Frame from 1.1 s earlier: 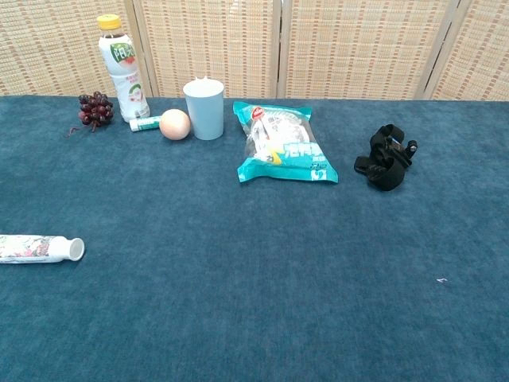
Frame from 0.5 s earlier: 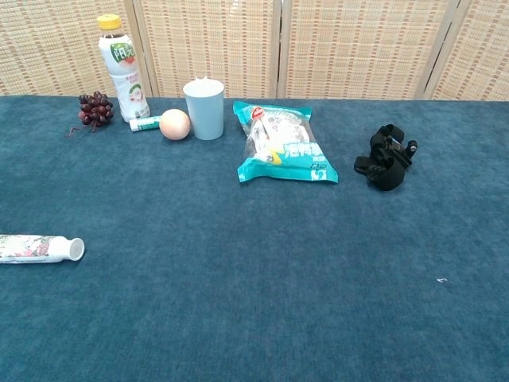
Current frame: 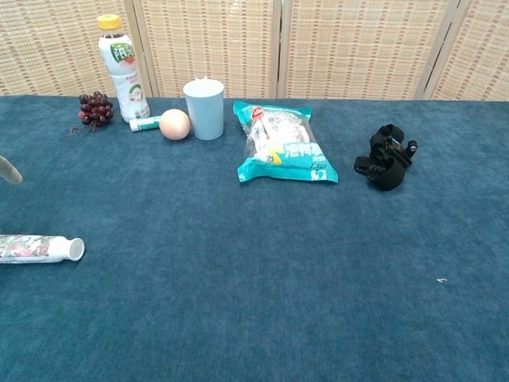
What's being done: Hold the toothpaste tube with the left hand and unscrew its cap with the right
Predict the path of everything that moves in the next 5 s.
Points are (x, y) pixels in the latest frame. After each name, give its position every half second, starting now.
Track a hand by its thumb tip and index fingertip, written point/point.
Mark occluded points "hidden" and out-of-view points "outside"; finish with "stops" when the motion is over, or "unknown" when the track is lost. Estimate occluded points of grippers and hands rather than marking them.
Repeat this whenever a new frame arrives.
white floral toothpaste tube: (24, 249) (24, 249) (24, 249) (23, 246) (31, 223) (64, 182) (106, 155) (146, 141) (159, 136) (157, 142) (153, 142)
left hand: (0, 235)/(20, 181) (1, 263)/(35, 220) (18, 268)/(45, 232) (25, 259)/(43, 236) (37, 232)/(49, 213) (71, 190)/(81, 170) (113, 162)/(122, 139) (153, 146)/(160, 122) (167, 142)/(173, 118) (169, 148)/(175, 123) (168, 149)/(174, 125)
right hand: outside outside outside outside outside (507, 28)/(451, 14) (442, 42)/(385, 37) (330, 67)/(275, 75) (274, 94)/(227, 106) (257, 111)/(216, 122) (255, 118)/(215, 128)

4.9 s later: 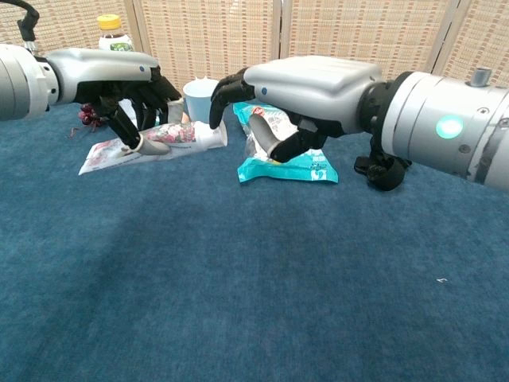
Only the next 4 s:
white floral toothpaste tube: (155, 143) (143, 138) (139, 132) (137, 127) (133, 122) (131, 141) (131, 173) (139, 199) (142, 205)
left hand: (168, 150)/(174, 126) (168, 144)/(173, 122) (166, 141)/(171, 119) (166, 136)/(171, 115) (164, 131)/(168, 109) (151, 148)/(158, 126) (133, 178)/(144, 156) (110, 177)/(141, 143) outside
right hand: (254, 117)/(213, 127) (260, 123)/(222, 133) (268, 125)/(232, 135) (268, 128)/(233, 138) (269, 130)/(235, 140) (320, 107)/(280, 109) (412, 67)/(364, 53) (493, 60)/(454, 37) outside

